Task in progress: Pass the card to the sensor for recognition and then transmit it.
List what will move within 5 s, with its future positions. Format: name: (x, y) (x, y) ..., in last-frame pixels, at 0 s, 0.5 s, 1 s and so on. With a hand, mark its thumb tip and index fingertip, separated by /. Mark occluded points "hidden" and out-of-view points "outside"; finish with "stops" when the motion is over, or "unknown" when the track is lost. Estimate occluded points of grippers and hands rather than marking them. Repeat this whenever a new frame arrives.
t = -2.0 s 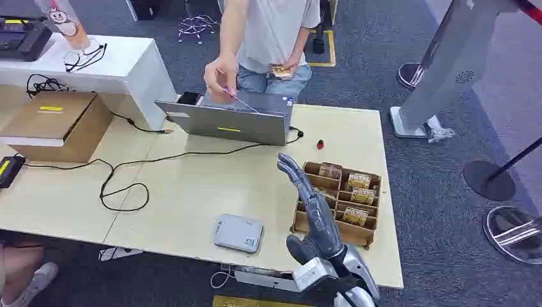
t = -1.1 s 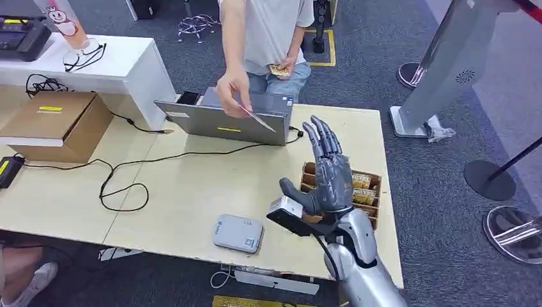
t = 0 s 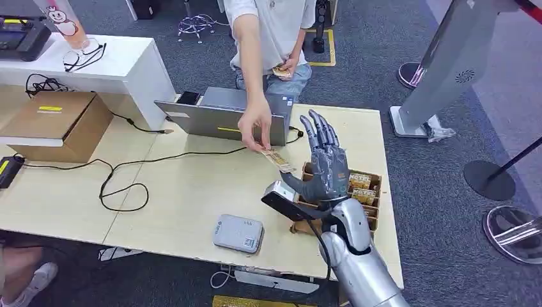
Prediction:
printed hotel card: (278, 161) (284, 159) (286, 148) (285, 146) (275, 155) (251, 177) (235, 191) (226, 202) (222, 210) (220, 218) (224, 222)
small stack of hotel cards: (282, 72) (282, 72) (282, 72) (281, 70) (280, 67) hidden (270, 63) (267, 63) (262, 63) (259, 63) (265, 63)
five-fingered robot hand: (283, 171)/(302, 117) (282, 165)/(300, 114) (292, 151)/(289, 142) (289, 151)/(293, 140) (279, 159)/(285, 146) (257, 180)/(263, 163) (242, 194)/(247, 175) (234, 205)/(239, 184) (230, 212)/(234, 192) (228, 219)/(231, 199) (233, 224)/(233, 203)
human hand on the left: (268, 148)/(261, 151) (268, 154)/(262, 158) (269, 142)/(264, 149) (258, 103)/(256, 114) (277, 12)/(284, 15) (280, 54)/(280, 65) (281, 42)/(279, 54) (277, 40)/(273, 53) (270, 45)/(264, 58) (266, 50)/(258, 63) (270, 54)/(264, 66)
human hand on the right: (281, 68)/(279, 76) (281, 68)/(279, 76) (281, 68)/(279, 76) (280, 67)/(278, 75) (278, 64)/(277, 72) (275, 57)/(271, 67) (272, 57)/(267, 68) (267, 58)/(262, 69) (261, 61)/(255, 70) (257, 62)/(251, 70) (264, 60)/(259, 70)

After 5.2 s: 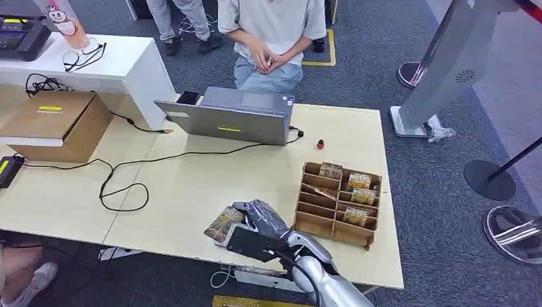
printed hotel card: (225, 223) (230, 224) (226, 227) (221, 230) (218, 232) (224, 229) (229, 225) (235, 223) (240, 220) (244, 219) (246, 219)
five-fingered robot hand: (235, 226)/(234, 205) (240, 227)/(238, 207) (237, 230)/(233, 210) (232, 233)/(226, 214) (228, 235)/(222, 216) (233, 232)/(228, 214) (239, 230)/(235, 212) (244, 227)/(240, 209) (249, 225)/(245, 207) (253, 224)/(249, 206) (254, 224)/(249, 206)
human hand on the left: (271, 55)/(267, 67) (274, 46)/(271, 59) (277, 42)/(274, 55) (279, 54)/(277, 66) (279, 50)/(277, 63) (279, 44)/(278, 57) (279, 38)/(279, 52) (280, 38)/(280, 51) (281, 39)/(280, 52) (283, 43)/(279, 56) (282, 46)/(279, 59)

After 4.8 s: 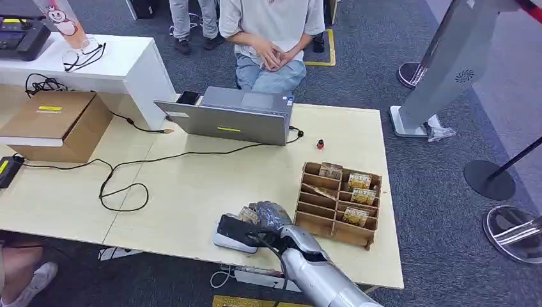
printed hotel card: (246, 219) (246, 220) (245, 223) (244, 224) (244, 224) (237, 221) (233, 216) (229, 201) (233, 179) (241, 155) (250, 134)
five-fingered robot hand: (254, 224)/(250, 206) (254, 224)/(249, 206) (252, 226)/(246, 209) (251, 227)/(245, 209) (251, 227)/(245, 209) (245, 226)/(240, 208) (242, 221)/(237, 203) (239, 206)/(238, 186) (242, 183)/(245, 163) (248, 159)/(255, 141) (255, 139)/(265, 121)
human hand on the left: (282, 53)/(278, 65) (281, 36)/(281, 49) (284, 48)/(279, 60) (280, 37)/(279, 51) (283, 46)/(280, 58) (281, 53)/(277, 66) (281, 47)/(278, 59) (282, 43)/(279, 55) (281, 41)/(279, 53) (277, 38)/(278, 52) (273, 42)/(275, 57)

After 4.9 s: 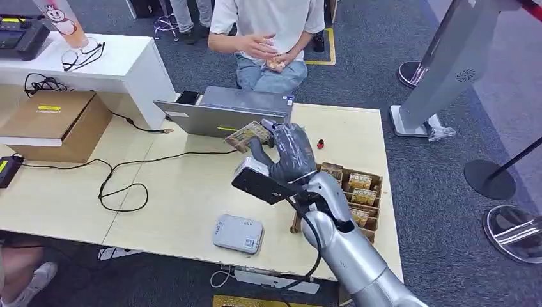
printed hotel card: (248, 137) (258, 126) (267, 115) (265, 96) (260, 76) (255, 55) (259, 54) (266, 59) (273, 64) (275, 62) (275, 57)
small stack of hotel cards: (275, 64) (280, 66) (284, 68) (285, 69) (284, 69) (284, 69) (283, 68) (282, 67) (281, 66) stops
five-fingered robot hand: (253, 141)/(263, 123) (262, 131)/(270, 115) (272, 122)/(277, 108) (266, 124)/(277, 99) (257, 130)/(275, 91) (247, 135)/(273, 82) (251, 145)/(278, 89) (259, 156)/(285, 99) (266, 167)/(292, 109) (269, 184)/(296, 127) (273, 201)/(298, 146)
human hand on the left: (274, 36)/(277, 51) (267, 67)/(268, 83) (261, 99)/(259, 115) (256, 91)/(256, 105) (252, 73)/(254, 84) (247, 55)/(252, 63) (253, 54)/(256, 61) (261, 57)/(261, 64) (269, 60)/(266, 66) (273, 56)/(269, 65) (273, 49)/(271, 60)
human hand on the right: (276, 59)/(271, 68) (283, 61)/(276, 71) (290, 63)/(282, 74) (291, 64)/(283, 75) (290, 64)/(282, 75) (289, 64)/(282, 75) (286, 63)/(280, 73) (283, 61)/(277, 72) (279, 60)/(274, 70) (280, 56)/(276, 68) (281, 54)/(278, 66)

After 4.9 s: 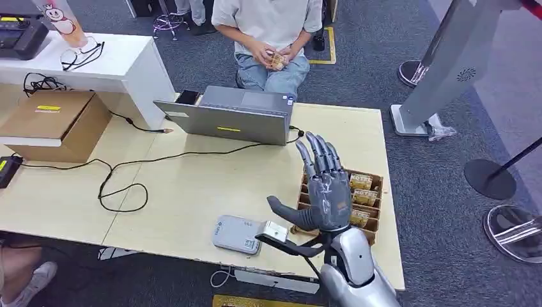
printed hotel card: (275, 60) (273, 45) (273, 38) (279, 60) (316, 86) (364, 141) (360, 165) (361, 160) (346, 123) (304, 73) (270, 68)
small stack of hotel cards: (279, 62) (281, 62) (282, 62) (283, 63) (318, 87) (364, 141) (360, 165) (361, 160) (346, 123) (304, 73) (270, 68)
five-fingered robot hand: (271, 199)/(299, 143) (280, 207)/(292, 156) (289, 214)/(288, 165) (294, 215)/(291, 165) (301, 217)/(298, 166) (311, 221)/(309, 170) (316, 223)/(318, 172) (321, 224)/(326, 173) (324, 225)/(330, 174) (320, 228)/(325, 177) (314, 232)/(319, 180)
human hand on the left: (274, 52)/(272, 63) (269, 38)/(269, 48) (267, 32)/(267, 41) (278, 50)/(272, 59) (280, 53)/(272, 64) (278, 62)/(270, 73) (277, 66)/(267, 75) (277, 66)/(267, 75) (278, 66)/(269, 76) (277, 65)/(270, 75) (274, 62)/(270, 74)
human hand on the right: (281, 53)/(278, 66) (283, 54)/(278, 66) (284, 54)/(278, 66) (284, 56)/(280, 68) (314, 86)/(317, 97) (355, 143)/(367, 153) (350, 165)/(369, 177) (351, 161)/(375, 181) (338, 122)/(351, 140) (300, 69)/(299, 81) (268, 64)/(264, 73)

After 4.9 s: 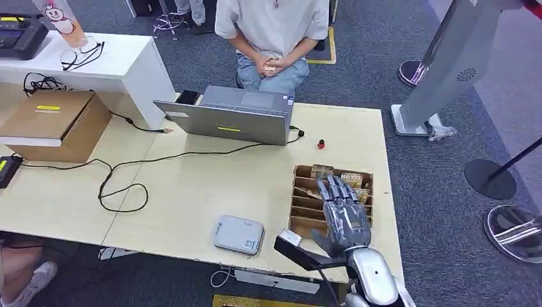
five-fingered robot hand: (314, 232)/(319, 181) (313, 229)/(316, 180) (311, 225)/(314, 178) (309, 221)/(311, 177) (309, 221)/(311, 177) (311, 220)/(313, 178) (311, 216)/(312, 189) (313, 215)/(313, 189) (313, 215)/(313, 191) (312, 212)/(314, 186) (311, 207)/(313, 180)

